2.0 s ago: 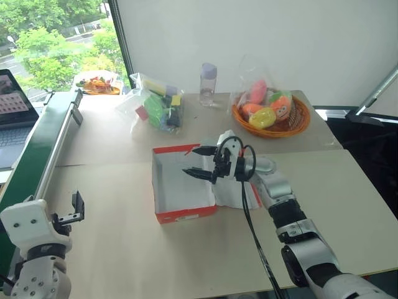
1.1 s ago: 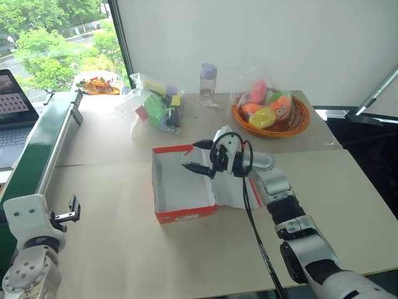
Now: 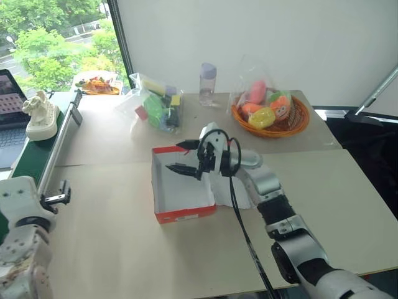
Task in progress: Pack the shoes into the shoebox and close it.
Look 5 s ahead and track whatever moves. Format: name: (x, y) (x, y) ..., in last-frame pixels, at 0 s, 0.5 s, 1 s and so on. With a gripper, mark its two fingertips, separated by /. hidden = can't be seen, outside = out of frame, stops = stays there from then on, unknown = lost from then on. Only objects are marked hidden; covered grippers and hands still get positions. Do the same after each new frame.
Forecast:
cream perforated shoe: (42, 117) (30, 140) (24, 154) (17, 168) (49, 161) (105, 143) (162, 125) (188, 130) (195, 134) (199, 145) (204, 174)
red shoebox with hinged lid: (186, 183) (186, 183) (186, 183) (186, 183) (186, 183) (186, 183) (186, 183) (186, 183) (186, 183) (186, 183) (195, 179)
left gripper: (15, 184)/(65, 181) (0, 176)/(29, 172) (4, 175)/(28, 172) (8, 175)/(27, 172) (46, 164)/(59, 162) (102, 146)/(114, 145) (159, 128)/(168, 127) (188, 131)/(196, 132) (177, 137)/(189, 143) (149, 149)/(167, 163) (151, 158)/(169, 171)
right gripper: (176, 145)/(165, 166) (175, 147)/(164, 168) (178, 149)/(168, 170) (181, 150)/(172, 172) (185, 146)/(177, 163) (191, 138)/(184, 148) (196, 130)/(190, 132) (200, 123)/(195, 119) (203, 126)/(202, 121) (203, 132)/(203, 135) (201, 160)/(200, 164)

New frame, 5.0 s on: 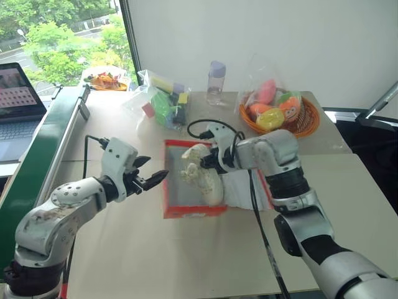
cream perforated shoe: hidden hidden hidden hidden hidden (39, 81) (64, 98) (52, 122) (40, 145) (38, 158) (66, 134)
red shoebox with hinged lid: (195, 179) (198, 175) (198, 175) (187, 183) stops
left gripper: (151, 158)/(169, 171) (152, 159)/(170, 172) (153, 160)/(171, 173) (129, 170)/(150, 178) (57, 174)/(101, 174) (12, 192)/(61, 189) (11, 194)/(60, 191) (6, 188)/(52, 184) (1, 182)/(44, 178) (19, 173)/(55, 173) (56, 151)/(79, 148)
right gripper: (201, 160)/(200, 164) (205, 161)/(205, 164) (203, 153)/(198, 159) (201, 124)/(184, 138) (167, 141)/(158, 167) (159, 150)/(152, 176) (150, 149)/(142, 174) (162, 149)/(153, 174) (173, 149)/(164, 173) (184, 141)/(171, 162) (187, 145)/(174, 160)

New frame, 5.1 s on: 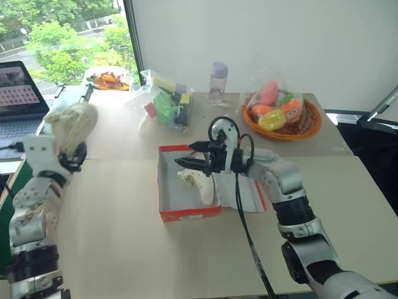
cream perforated shoe: (197, 177) (197, 177) (197, 177) (197, 177) (197, 177) (197, 177) (198, 175) (199, 174) (207, 171) stops
cream perforated shoe: (72, 130) (162, 109) (189, 119) (189, 123) (190, 131) (193, 152) (189, 163) (184, 174) (190, 176) stops
red shoebox with hinged lid: (187, 183) (187, 183) (187, 183) (187, 183) (187, 183) (187, 183) (189, 182) (190, 181) (199, 176) (203, 175) (203, 175)
left gripper: (64, 147)/(84, 143) (149, 129)/(167, 124) (180, 134)/(195, 132) (177, 137)/(197, 138) (169, 139)/(192, 151) (143, 158)/(163, 174) (137, 163)/(158, 181) (131, 169)/(153, 187) (130, 171)/(152, 190) (133, 173)/(155, 190) (143, 168)/(163, 187)
right gripper: (188, 146)/(174, 160) (198, 121)/(190, 111) (206, 123)/(197, 109) (203, 120)/(199, 114) (203, 125)/(201, 122) (201, 135)/(200, 139) (195, 147)/(193, 150) (189, 159)/(186, 162) (190, 165)/(189, 168) (190, 167)/(192, 173) (212, 163)/(211, 168)

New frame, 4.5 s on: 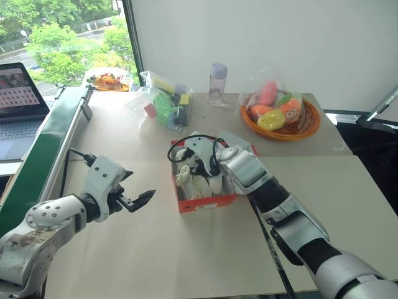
left gripper: (133, 173)/(155, 190) (143, 168)/(163, 187) (152, 162)/(170, 184) (164, 157)/(177, 182) (170, 151)/(182, 177) (163, 148)/(175, 173) (158, 150)/(171, 175) (147, 156)/(163, 179) (142, 163)/(161, 184) (141, 170)/(161, 189) (136, 179)/(158, 196)
right gripper: (190, 167)/(192, 173) (212, 163)/(211, 168) (234, 159)/(231, 162) (251, 173)/(248, 175) (255, 207)/(252, 209) (256, 182)/(252, 184) (238, 156)/(235, 158) (206, 160)/(202, 163) (186, 175)/(183, 180) (209, 173)/(203, 183) (249, 169)/(238, 186)

